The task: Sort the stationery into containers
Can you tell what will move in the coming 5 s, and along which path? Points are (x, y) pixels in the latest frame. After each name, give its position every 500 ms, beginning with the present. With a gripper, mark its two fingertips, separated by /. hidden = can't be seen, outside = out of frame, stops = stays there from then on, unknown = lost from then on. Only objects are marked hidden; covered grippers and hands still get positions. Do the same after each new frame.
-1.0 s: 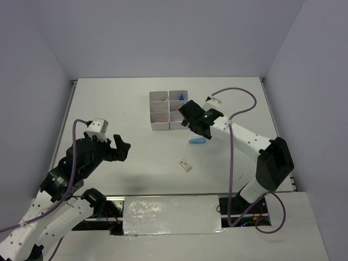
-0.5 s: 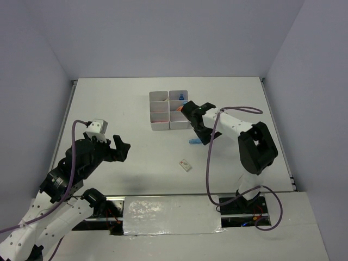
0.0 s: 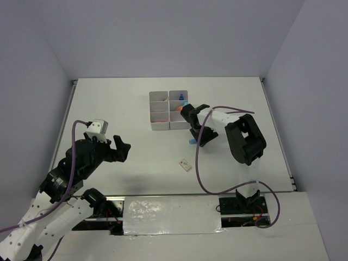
blue translucent correction tape: (197, 141) (196, 144) (168, 127) (159, 119) (159, 116) (159, 118) (160, 121) stops
robot's right gripper: (198, 138)/(203, 146) (197, 142)/(200, 145) (169, 123)/(171, 127) (162, 115)/(164, 120) (161, 111)/(163, 115) (160, 111)/(164, 119) (155, 102)/(168, 112) (180, 153)/(196, 146) (179, 166)/(191, 157) (181, 165)/(184, 162) (170, 138)/(175, 137)

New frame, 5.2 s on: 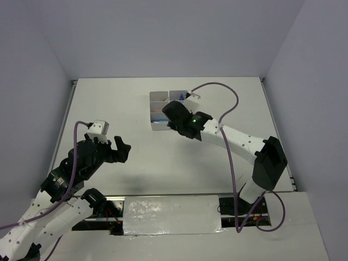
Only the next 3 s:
robot's left gripper: (111, 143)/(130, 146) (112, 143)/(131, 146) (114, 143)/(132, 147) (117, 142)/(135, 148) stops
robot's right gripper: (172, 121)/(177, 123) (180, 124)/(182, 129) (183, 117)/(184, 122) (182, 111)/(183, 116) (181, 110)/(182, 115) (181, 111)/(183, 118) (178, 106)/(182, 118)

